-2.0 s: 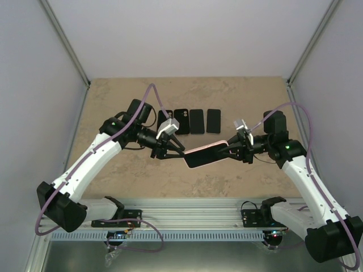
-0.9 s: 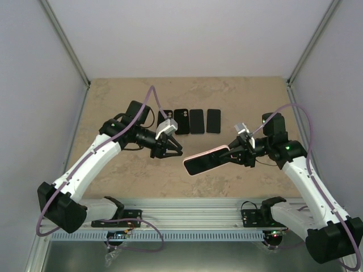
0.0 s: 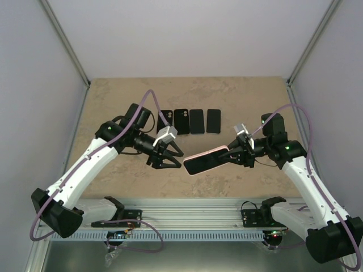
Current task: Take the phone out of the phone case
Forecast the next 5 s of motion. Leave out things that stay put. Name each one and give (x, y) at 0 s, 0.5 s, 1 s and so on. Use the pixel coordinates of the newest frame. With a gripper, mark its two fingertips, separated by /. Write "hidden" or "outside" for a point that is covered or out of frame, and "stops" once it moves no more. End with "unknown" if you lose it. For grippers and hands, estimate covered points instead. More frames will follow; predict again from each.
black phone: (207, 160) (206, 160) (206, 159) (206, 157) (205, 158) (201, 162) (199, 166) (197, 170) (196, 166) (197, 144) (190, 125)
pink phone case: (207, 160) (206, 160) (206, 159) (206, 157) (205, 158) (201, 162) (199, 165) (197, 169) (196, 166) (197, 144) (189, 125)
robot's left gripper: (183, 155)/(181, 166) (184, 153)/(183, 161) (183, 151)/(183, 159) (182, 149)/(183, 154) (183, 150)/(184, 155) (189, 161)/(189, 164) (192, 166)/(192, 169) (193, 170)/(193, 173) (194, 170)/(194, 171) (195, 147)/(195, 148) (188, 130)/(189, 131)
robot's right gripper: (219, 157)/(218, 155) (219, 156)/(218, 155) (218, 156)/(218, 154) (217, 154)/(217, 152) (217, 155)/(217, 153) (213, 158)/(212, 156) (209, 160)/(209, 159) (207, 164)/(206, 163) (206, 162)/(205, 161) (212, 138)/(206, 124) (213, 112)/(216, 93)

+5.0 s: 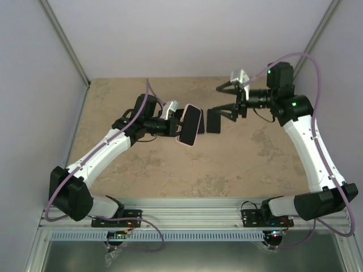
black phone: (190, 125) (185, 110) (179, 109) (176, 110) (175, 110) (174, 112) (172, 112) (175, 108) (192, 95) (219, 112) (231, 118)
pink phone case: (189, 125) (184, 111) (178, 110) (175, 111) (175, 111) (173, 113) (170, 114) (167, 115) (161, 116) (160, 113) (160, 112)
robot's left gripper: (187, 129)/(188, 129) (183, 115)/(184, 115) (178, 114)/(178, 113) (177, 115)/(178, 114) (177, 115)/(177, 113) (176, 115)/(176, 114) (173, 115)/(173, 114) (169, 119)/(170, 118) (162, 121)/(163, 120) (161, 117)/(162, 116) (160, 117)/(161, 116)
robot's right gripper: (213, 109)/(217, 90) (205, 102)/(214, 84) (187, 110)/(196, 93) (175, 118)/(180, 105) (172, 118)/(176, 108) (174, 117)/(176, 110) (173, 112)/(174, 111) (174, 109)/(175, 107) (194, 96)/(195, 94) (223, 112)/(224, 110) (236, 124)/(237, 122)

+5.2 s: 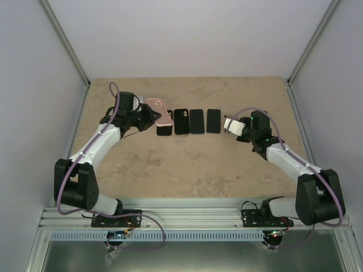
pink phone case: (159, 112) (158, 111) (158, 111) (157, 111) (156, 111) (156, 110) (155, 111) (154, 112) (150, 114) (144, 118) (145, 120)
robot's left gripper: (160, 116)/(161, 115) (159, 116)/(160, 115) (158, 116)/(159, 115) (158, 115)/(159, 114) (157, 115)/(158, 114) (157, 115)/(158, 114) (157, 115)/(157, 114) (153, 117)/(154, 116) (147, 116)/(148, 115) (141, 121)/(142, 120) (143, 123)/(144, 123)
robot's right gripper: (236, 124)/(236, 122) (235, 123)/(236, 122) (234, 130)/(234, 128) (232, 138)/(232, 134) (230, 132)/(230, 129) (228, 133)/(229, 122) (226, 133)/(228, 117) (223, 124)/(231, 105) (222, 118)/(235, 103) (225, 115)/(239, 104) (225, 116)/(239, 105)

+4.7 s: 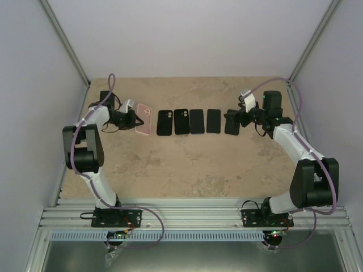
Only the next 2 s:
robot's left gripper: (142, 123)/(143, 123) (144, 124)/(145, 124) (141, 127)/(148, 123) (133, 122)/(146, 116) (121, 96)/(138, 94)
robot's right gripper: (225, 115)/(239, 105) (225, 116)/(239, 105) (226, 116)/(240, 105) (226, 115)/(241, 104) (248, 98)/(264, 90)

